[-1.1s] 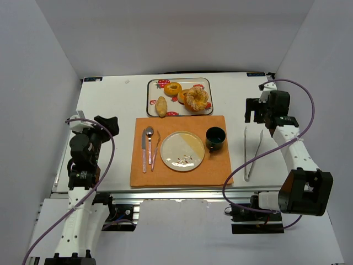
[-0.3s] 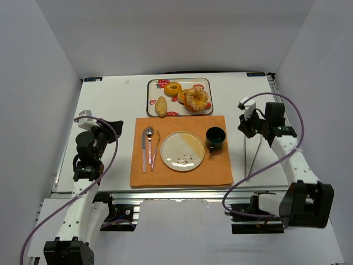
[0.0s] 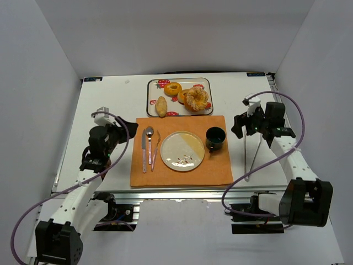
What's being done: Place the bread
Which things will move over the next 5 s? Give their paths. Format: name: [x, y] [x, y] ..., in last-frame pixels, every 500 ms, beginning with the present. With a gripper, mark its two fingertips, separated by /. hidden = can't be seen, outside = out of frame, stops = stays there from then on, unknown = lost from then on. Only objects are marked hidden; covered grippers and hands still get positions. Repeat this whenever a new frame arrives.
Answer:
metal tongs: [252, 152] [252, 152] [252, 152] [250, 146] [248, 139] [246, 132] [241, 125] [234, 116] [227, 107] [212, 107] [210, 108]
robot's right gripper: [232, 129]/[246, 121] [245, 136]/[260, 135] [244, 150]/[260, 150] [242, 159]/[255, 160] [245, 147]/[253, 147] [241, 134]/[254, 132] [242, 134]/[251, 131] [247, 132]/[248, 132] [233, 109]/[237, 106] [204, 112]/[207, 110] [209, 112]/[215, 108]

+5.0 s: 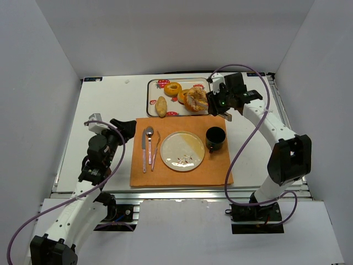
metal tongs: [210, 108] [209, 111] [208, 112] [207, 112] [205, 112] [204, 115] [207, 127] [211, 143] [224, 142] [245, 133] [252, 135]
large sugared ring bread: [196, 99] [196, 99] [195, 100] [195, 100] [194, 101] [192, 103] [184, 114] [183, 134] [183, 142] [180, 144] [179, 145]
robot's left gripper: [124, 126]/[134, 121] [124, 127]/[135, 121] [124, 127]/[134, 122] [124, 128]/[134, 122] [124, 128]/[134, 122] [123, 127]/[133, 122] [122, 128]/[132, 122] [123, 128]/[133, 122] [123, 127]/[132, 122] [129, 125]/[129, 125] [135, 133]/[144, 130]
robot's right gripper: [208, 112]/[214, 108] [208, 115]/[215, 111] [206, 117]/[213, 113] [205, 117]/[212, 112] [203, 116]/[210, 111] [207, 114]/[207, 114] [208, 120]/[209, 119] [213, 150]/[214, 148] [211, 153]/[213, 145] [230, 115]/[231, 115] [250, 138]/[254, 137]

